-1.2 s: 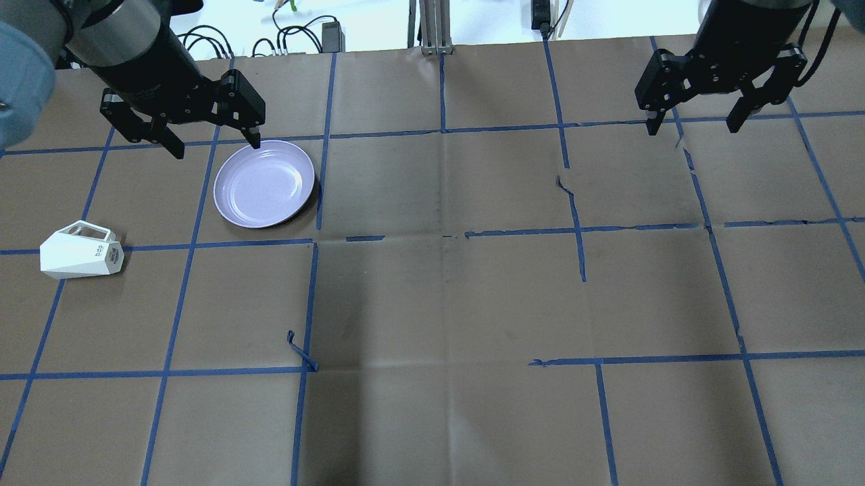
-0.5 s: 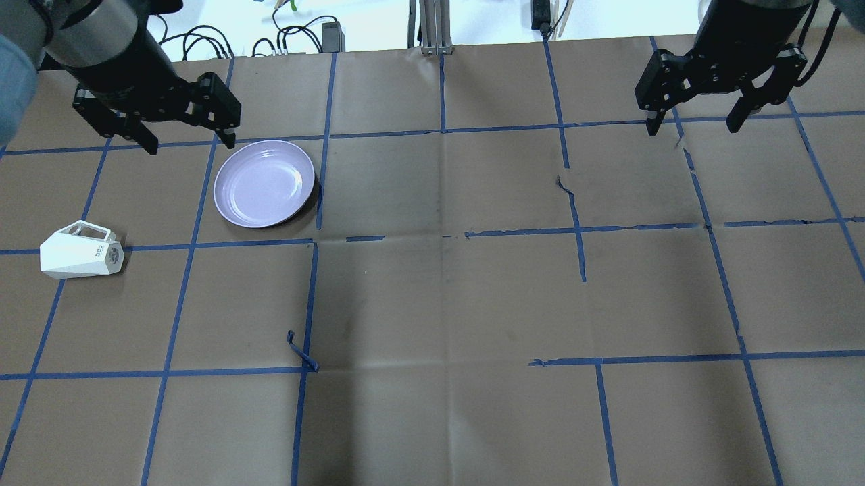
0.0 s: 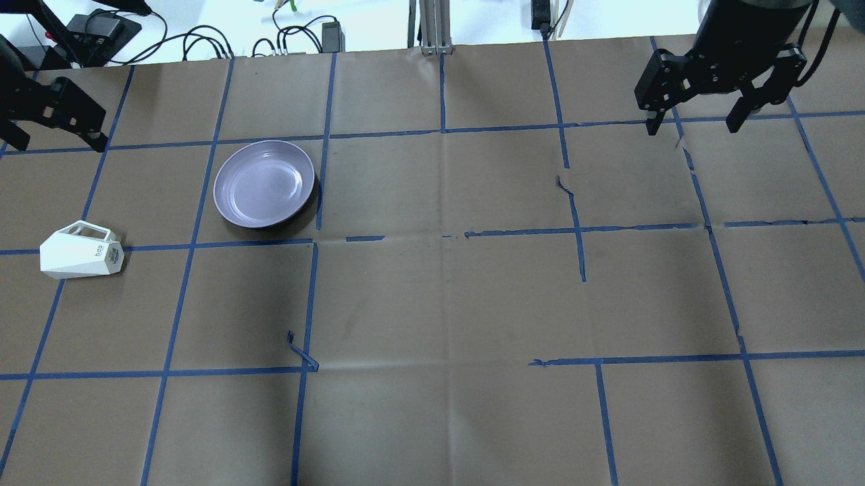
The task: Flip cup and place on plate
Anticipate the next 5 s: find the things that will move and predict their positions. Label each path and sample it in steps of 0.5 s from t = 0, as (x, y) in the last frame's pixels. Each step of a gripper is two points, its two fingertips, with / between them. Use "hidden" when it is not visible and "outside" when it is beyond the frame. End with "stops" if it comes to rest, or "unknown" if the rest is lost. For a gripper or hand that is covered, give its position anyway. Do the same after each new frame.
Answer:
white angular cup with handle: (81, 252) (81, 252) (81, 252) (81, 252) (81, 252) (79, 249) (76, 233) (92, 189) (164, 152) (224, 158) (250, 173)
robot's left gripper: (31, 145)/(103, 146) outside/(15, 176) outside outside/(4, 227) (32, 242)/(45, 235) (61, 249)/(66, 244) (57, 222)/(59, 221) (85, 169)/(88, 169) (169, 134)/(174, 135) (238, 143)/(243, 143) (269, 162)/(273, 163)

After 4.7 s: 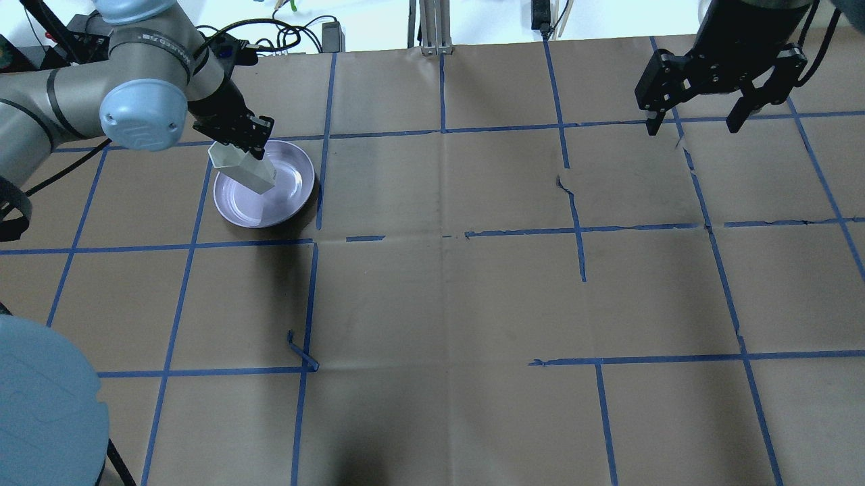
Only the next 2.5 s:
robot's left gripper: (254, 153)/(259, 153) (270, 168)/(275, 168) (263, 172)/(268, 173) (252, 159)/(285, 164) (244, 137)/(299, 142) (221, 146)/(286, 150)

